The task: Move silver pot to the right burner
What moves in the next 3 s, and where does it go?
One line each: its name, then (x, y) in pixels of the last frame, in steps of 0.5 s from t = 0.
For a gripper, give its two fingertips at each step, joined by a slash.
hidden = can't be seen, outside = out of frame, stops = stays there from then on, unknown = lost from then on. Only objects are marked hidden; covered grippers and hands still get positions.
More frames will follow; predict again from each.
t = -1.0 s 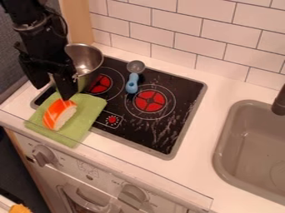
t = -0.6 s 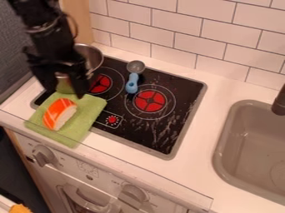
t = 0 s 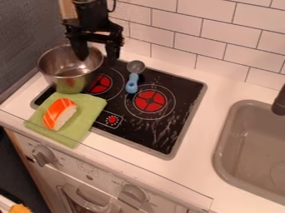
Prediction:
silver pot: (71, 68) (71, 68) (70, 68) (75, 67) (116, 57) (154, 77) (162, 89)
black robot gripper: (82, 59)/(112, 65) (84, 68)/(108, 73) (90, 72)/(99, 76) (95, 65)/(103, 70) (131, 45)/(140, 52) (171, 73)/(179, 80) (177, 83)/(185, 89)

